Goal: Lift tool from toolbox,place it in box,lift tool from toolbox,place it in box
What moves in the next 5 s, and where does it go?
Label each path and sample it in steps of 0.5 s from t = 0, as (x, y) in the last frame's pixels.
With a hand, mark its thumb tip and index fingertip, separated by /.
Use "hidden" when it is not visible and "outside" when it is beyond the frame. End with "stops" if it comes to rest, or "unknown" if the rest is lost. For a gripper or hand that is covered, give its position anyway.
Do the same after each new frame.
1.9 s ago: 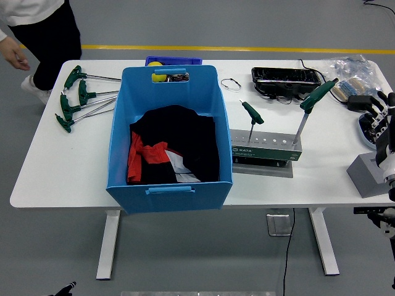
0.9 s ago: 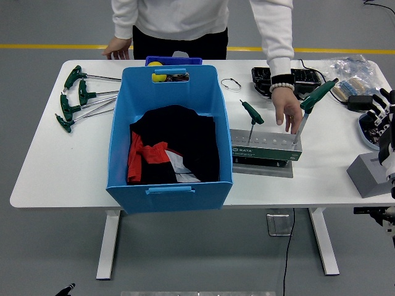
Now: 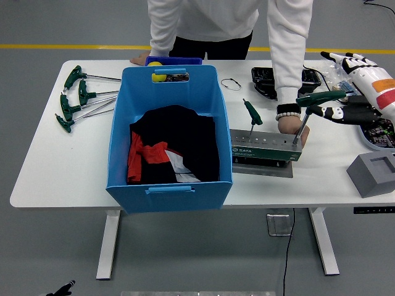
large green T-handle hex key: (315, 110) (315, 110) (314, 110) (315, 110) (314, 110) (315, 110) (314, 110) (312, 110) (313, 109) (315, 105) (315, 101)
right robot hand: (307, 110)/(322, 54) (303, 108)/(299, 51) (307, 118)/(296, 77) (313, 117)/(310, 86) (319, 123)/(321, 100) (318, 123)/(319, 104) (315, 125)/(320, 109) (310, 124)/(321, 108) (308, 123)/(322, 107) (306, 116)/(323, 100) (303, 107)/(321, 94)
left robot hand: (75, 282)/(72, 294) (74, 280)/(71, 291) (74, 279)/(70, 290) (73, 278)/(70, 289) (73, 279)/(70, 290) (72, 278)/(69, 289) (72, 277)/(69, 288) (71, 276)/(68, 287) (71, 275)/(67, 286) (70, 276)/(67, 287) (70, 278)/(66, 289)

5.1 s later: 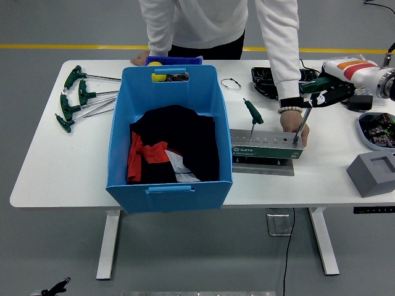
large green T-handle hex key: (315, 101) (315, 91) (320, 78) (325, 68) (317, 53) (287, 45) (247, 70) (210, 122) (199, 139) (193, 136) (156, 175)
right robot hand: (303, 105)/(321, 92) (304, 87)/(322, 79) (315, 74)/(331, 64) (315, 62)/(335, 54) (310, 44)/(331, 38) (279, 36)/(300, 28) (238, 65)/(255, 52) (207, 121)/(213, 106) (197, 140)/(199, 123) (194, 139)/(187, 118) (175, 128)/(175, 105)
left robot hand: (70, 279)/(66, 290) (70, 279)/(66, 290) (70, 279)/(66, 290) (70, 279)/(66, 290) (70, 279)/(66, 290) (70, 279)/(67, 290) (71, 278)/(67, 289) (71, 277)/(67, 289) (68, 275)/(64, 286) (67, 274)/(62, 285) (66, 272)/(61, 283)
human hand on the right: (286, 135)/(304, 147) (285, 135)/(302, 148) (284, 135)/(302, 148) (273, 129)/(288, 133) (231, 129)/(243, 134) stops

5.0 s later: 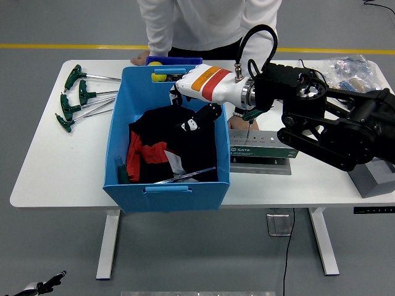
right robot hand: (175, 128)/(175, 105) (215, 110)/(215, 92) (246, 121)/(244, 96) (252, 127)/(240, 87) (246, 121)/(238, 87) (244, 125)/(242, 103) (244, 132)/(240, 113) (250, 136)/(246, 120) (247, 138)/(245, 122) (251, 139)/(249, 124) (250, 141)/(252, 130)
left robot hand: (66, 272)/(61, 283) (65, 274)/(60, 286) (66, 279)/(61, 291) (68, 279)/(64, 291) (68, 274)/(65, 286) (69, 269)/(65, 280) stops

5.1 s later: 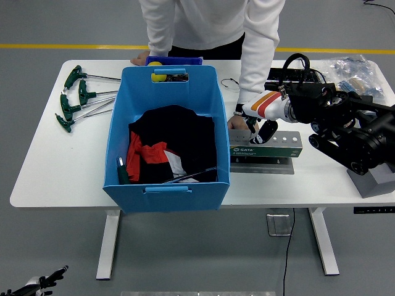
small green T-handle hex key: (256, 120) (257, 119) (259, 118) (258, 116) (252, 100) (224, 75) (190, 89) (183, 135) (191, 147) (209, 152) (210, 153)
right robot hand: (250, 141)/(253, 131) (256, 141)/(258, 131) (253, 136)/(259, 128) (245, 123)/(256, 119) (235, 103)/(249, 101) (205, 84)/(225, 77) (173, 102)/(189, 91) (173, 142)/(169, 120) (181, 142)/(154, 100) (230, 113)/(221, 57) (276, 86)/(293, 49)
left robot hand: (68, 267)/(64, 277) (67, 266)/(63, 277) (67, 267)/(63, 277) (66, 270)/(62, 281) (65, 272)/(61, 283) (65, 271)/(61, 282) (64, 267)/(60, 278) (63, 266)/(59, 276) (62, 269)/(58, 280) (62, 275)/(58, 286) (66, 277)/(62, 288)
human hand on the left: (146, 65)/(130, 61) (146, 65)/(130, 61) (146, 65)/(130, 61) (146, 64)/(130, 61) (132, 51)/(120, 51) (92, 17)/(88, 22) outside outside outside outside outside
human hand on the right: (229, 131)/(243, 137) (229, 131)/(243, 137) (232, 127)/(244, 132) (238, 99)/(245, 101) (214, 33)/(219, 35) (175, 22)/(180, 23) (78, 37)/(84, 41) (1, 39)/(7, 43) outside outside outside

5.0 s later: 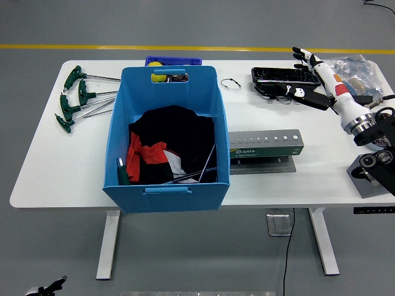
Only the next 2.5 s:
right robot hand: (276, 86)/(293, 49) (327, 75)/(334, 67) (260, 117)/(282, 88) (226, 145)/(230, 101) (235, 138)/(241, 99) (247, 135)/(259, 101)

